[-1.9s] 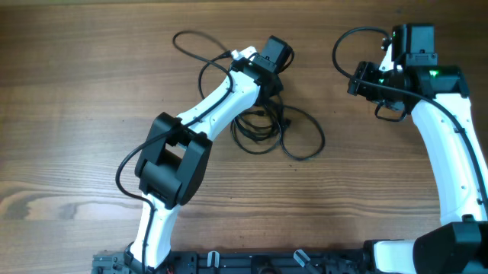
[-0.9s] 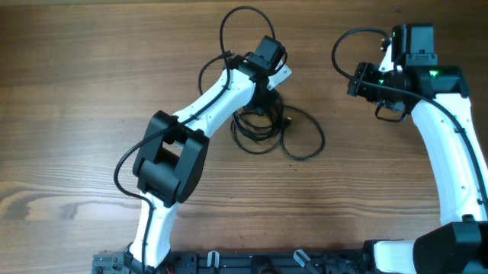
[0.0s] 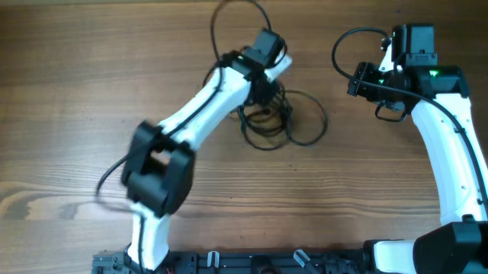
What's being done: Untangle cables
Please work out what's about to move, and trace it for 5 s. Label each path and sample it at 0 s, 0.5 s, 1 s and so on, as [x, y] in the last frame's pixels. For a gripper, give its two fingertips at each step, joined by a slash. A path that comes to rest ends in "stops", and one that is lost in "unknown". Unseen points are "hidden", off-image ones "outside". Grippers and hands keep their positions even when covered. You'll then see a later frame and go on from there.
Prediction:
black cable 1: [263, 103] [276, 70] [279, 38] [288, 44] [296, 47] [364, 34] [432, 22] [441, 37] [434, 59] [427, 82] [425, 86]
black cable 2: [281, 119] [285, 104] [265, 72] [270, 97] [274, 105] stops
black cable 3: [267, 119] [284, 105] [262, 76] [272, 102] [273, 105] [275, 105] stops
robot's left gripper: [261, 92]/[261, 92] [270, 39]/[270, 39] outside outside outside [224, 32]/[224, 31] [193, 46]/[219, 27] [193, 46]/[219, 28] [193, 46]/[219, 28] [194, 47]/[221, 29] [197, 48]/[224, 30]
robot's right gripper: [351, 83]/[375, 92] [323, 67]/[344, 73] [311, 59]/[329, 63] [301, 36]/[317, 34] [309, 35]/[310, 35] [323, 42]/[323, 42] outside outside [486, 48]/outside [486, 36]/outside [438, 65]/[454, 82]

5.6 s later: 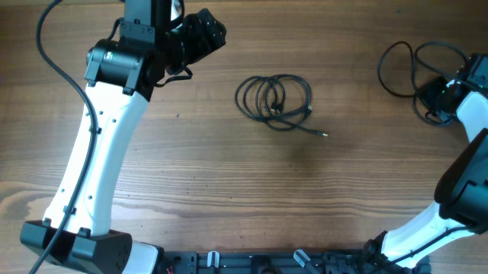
black cable 1: [425, 86] [423, 86] [428, 88] [453, 118] [455, 123] stops
black cable 2: [274, 102] [274, 102] [274, 102] [274, 102] [274, 102] [274, 102] [274, 102] [274, 102] [274, 102] [275, 99] [276, 91]
robot's left gripper: [196, 48]/[225, 30] [196, 48]/[225, 30] [196, 48]/[225, 30] [196, 48]/[225, 30] [196, 49]/[225, 30] [239, 73]/[266, 67] [250, 91]/[274, 87] [255, 95]/[271, 90] [255, 89]/[267, 85] [256, 96]/[260, 94] [257, 94]/[258, 94]
robot's right gripper: [427, 98]/[428, 99] [414, 89]/[425, 101] [424, 103]/[442, 119] [456, 129]/[471, 153] [454, 63]/[470, 87] [369, 53]/[390, 69] [369, 56]/[391, 72] [368, 59]/[391, 75] [368, 63]/[391, 79] stops

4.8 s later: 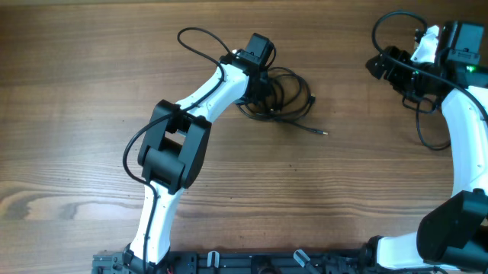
black cable 2: [276, 97] [277, 78] [283, 53] [288, 32] [249, 70] [228, 61] [231, 46] [234, 37] [225, 47] [230, 45] [235, 41]
black cable 3: [278, 103] [276, 97] [282, 93] [288, 90] [280, 91] [267, 84] [260, 85] [250, 95] [228, 122] [240, 112] [248, 106]
robot's left gripper: [258, 95]/[258, 95] [263, 64]/[263, 64] outside outside [236, 42]/[236, 42] [165, 8]/[165, 8] outside outside outside outside outside
robot's right gripper: [368, 64]/[391, 80] [367, 66]/[390, 83] [361, 61]/[382, 77] [350, 56]/[369, 69] [313, 54]/[329, 59] [314, 54]/[331, 61] [305, 57]/[324, 62] [304, 53]/[323, 58] [280, 62]/[299, 61] [260, 92]/[273, 82] [261, 92]/[261, 91]

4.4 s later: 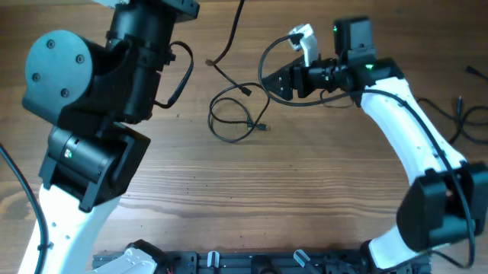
black cable 2: [230, 46] [234, 41] [236, 38] [233, 39] [255, 47] [251, 44] [256, 51] [289, 42] [387, 11] [439, 26] [443, 41]
black cable 3: [239, 113] [247, 107] [258, 105] [281, 116] [293, 117] stops
robot's left gripper: outside outside outside outside [233, 4]/[233, 4] [224, 0]/[224, 0] [229, 4]/[232, 1] [210, 12]/outside [207, 18]/[227, 3] [207, 21]/[226, 6] [210, 24]/[229, 9]
robot's right gripper: [262, 84]/[278, 74] [259, 96]/[262, 93] [272, 74]/[272, 74] [284, 86]/[295, 86] [261, 67]/[281, 61] [265, 42]/[281, 49] [260, 54]/[261, 54] [280, 54]/[280, 54] outside [485, 6]/[486, 6] [454, 33]/[485, 54]

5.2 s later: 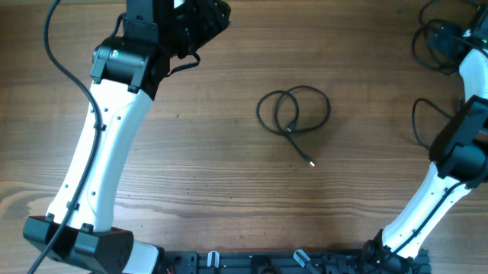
black cable 3: [293, 118] [293, 118] [293, 118] [293, 118] [292, 121] [291, 124] [319, 90] [382, 70] [410, 66] [415, 65] [420, 64]
robot's left gripper: [210, 24]/[229, 9] [203, 32]/[223, 18] [152, 39]/[171, 21] [146, 42]/[166, 23] [146, 46]/[167, 26] [145, 47]/[168, 26] [145, 48]/[168, 26] [145, 48]/[168, 27] [145, 48]/[168, 27] [145, 49]/[168, 27] [142, 55]/[172, 27]
robot's right gripper: [442, 34]/[470, 55] [379, 30]/[401, 50] [283, 91]/[311, 85] [265, 132]/[286, 119] [271, 135]/[287, 125] [278, 135]/[283, 132] [298, 80]/[298, 80] [388, 32]/[388, 32] [445, 42]/[446, 42] [404, 45]/[434, 54] [394, 27]/[432, 39]

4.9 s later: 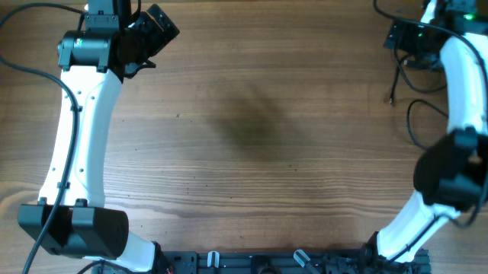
robot's left gripper: [142, 55]/[172, 27] [142, 55]/[172, 27] [142, 55]/[172, 27] [142, 55]/[172, 27] [142, 56]/[172, 27] [142, 55]/[172, 27] [142, 55]/[172, 27] [142, 55]/[172, 27] [142, 55]/[172, 27] [129, 61]/[161, 31] [117, 145]/[146, 121]
robot's right gripper: [390, 37]/[426, 49] [337, 53]/[379, 54] [330, 72]/[366, 88] [331, 60]/[368, 75] [348, 119]/[387, 122] [351, 137]/[388, 137] [347, 140]/[383, 139] stops

